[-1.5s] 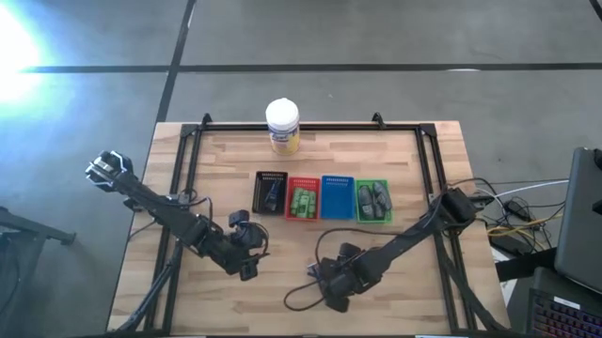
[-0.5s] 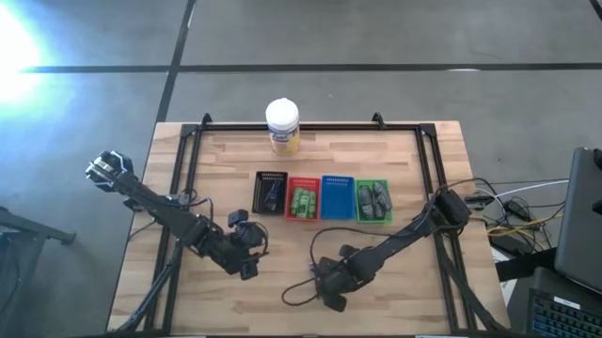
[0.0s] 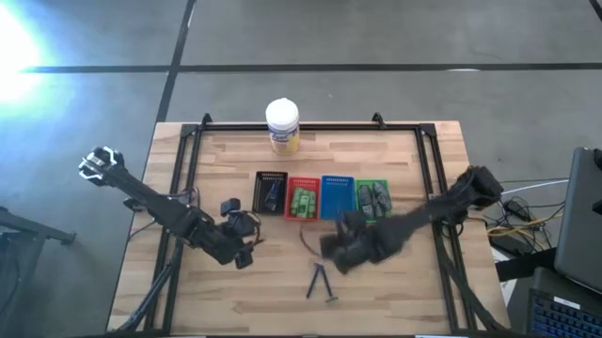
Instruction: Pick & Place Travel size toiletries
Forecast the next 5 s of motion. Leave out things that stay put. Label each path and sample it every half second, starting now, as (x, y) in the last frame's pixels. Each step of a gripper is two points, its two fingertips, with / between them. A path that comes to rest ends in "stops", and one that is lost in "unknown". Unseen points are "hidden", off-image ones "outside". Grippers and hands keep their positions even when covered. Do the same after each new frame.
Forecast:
dark blue disposable razor: (327, 284) (327, 284) (327, 284) (327, 284) (327, 284) (327, 284) (327, 284) (333, 282) (339, 254) (336, 194) (335, 200)
robot's left gripper: (261, 225)/(265, 240) (255, 210)/(260, 225) (255, 211)/(260, 226) stops
robot's right gripper: (339, 241)/(340, 241) (333, 202)/(334, 202) (340, 204)/(342, 204) (336, 206)/(337, 206) (332, 204)/(340, 204) (324, 247)/(338, 245) (322, 284)/(334, 281) (330, 284)/(333, 283) (354, 267)/(355, 267) (336, 194)/(337, 194) (338, 197)/(339, 197)

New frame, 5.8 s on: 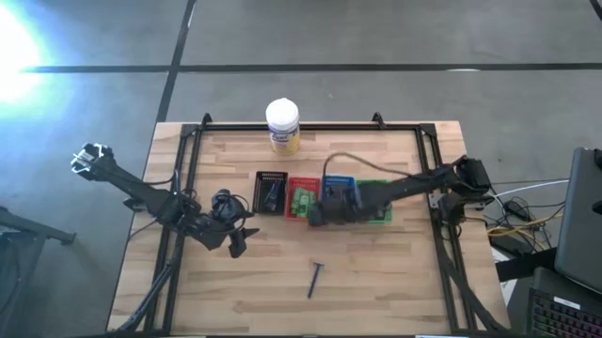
dark blue disposable razor: (314, 279) (314, 279) (316, 279) (327, 270) (333, 225) (338, 195) hidden hidden hidden hidden (340, 199)
robot's left gripper: (254, 215)/(259, 229) (254, 215)/(259, 229) (254, 218)/(258, 232) (253, 218)/(258, 232) (253, 218)/(258, 232) (254, 216)/(258, 230) (254, 216)/(258, 231) (262, 217)/(265, 232) (258, 220)/(257, 233) (280, 194)/(281, 207) (274, 172)/(275, 185)
robot's right gripper: (322, 216)/(336, 215) (313, 270)/(327, 270) (319, 270)/(331, 270) (327, 270)/(330, 269) (329, 250)/(330, 250) (334, 189)/(334, 189) (340, 200)/(340, 200) (316, 220)/(316, 220) (314, 224)/(314, 224) (333, 226)/(333, 226) (368, 207)/(368, 207)

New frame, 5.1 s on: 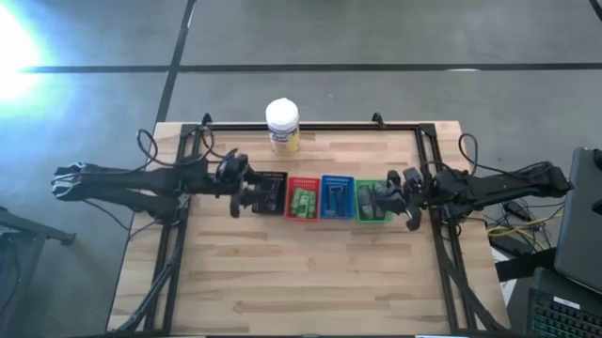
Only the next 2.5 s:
robot's left gripper: (273, 177)/(273, 190) (249, 188)/(246, 199) (245, 188)/(242, 199) (241, 184)/(239, 197) (234, 182)/(234, 197) (237, 191)/(235, 206)

